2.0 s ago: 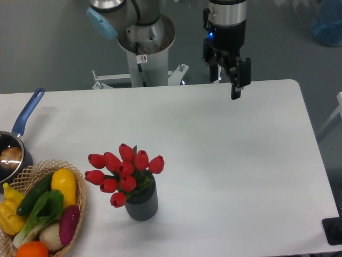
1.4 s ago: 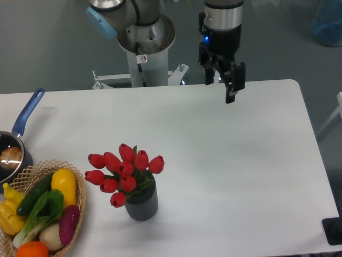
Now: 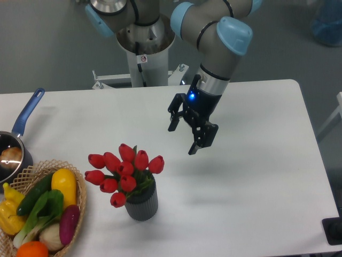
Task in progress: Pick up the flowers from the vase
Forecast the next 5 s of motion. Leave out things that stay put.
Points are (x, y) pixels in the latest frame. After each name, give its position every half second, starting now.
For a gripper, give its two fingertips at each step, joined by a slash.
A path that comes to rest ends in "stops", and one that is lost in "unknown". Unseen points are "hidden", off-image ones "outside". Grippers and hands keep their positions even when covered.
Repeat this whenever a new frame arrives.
gripper: (191, 153)/(171, 132) (182, 157)/(160, 135) (175, 162)/(152, 139) (169, 164)/(146, 140) (157, 176)/(136, 150) (158, 180)/(137, 154) (154, 186)/(133, 159) (149, 189)/(129, 161) (144, 190)/(124, 162) (144, 192)/(124, 164) (140, 190)/(124, 168)

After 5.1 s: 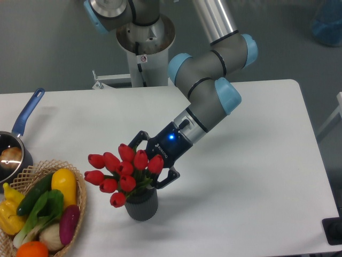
red tulip bouquet: (125, 174) (123, 173) (123, 172) (122, 171) (123, 169) (124, 162) (127, 150) (131, 138) (129, 128) (132, 124) (138, 121)
gripper: (139, 190)/(124, 169) (135, 188)/(124, 172) (134, 187)/(124, 172) (135, 185)/(124, 171) (134, 183)/(124, 170) (135, 178)/(124, 165) (136, 170)/(124, 155) (140, 160)/(127, 146) (137, 149)/(124, 134) (138, 147)/(124, 132) (149, 144)/(134, 128)

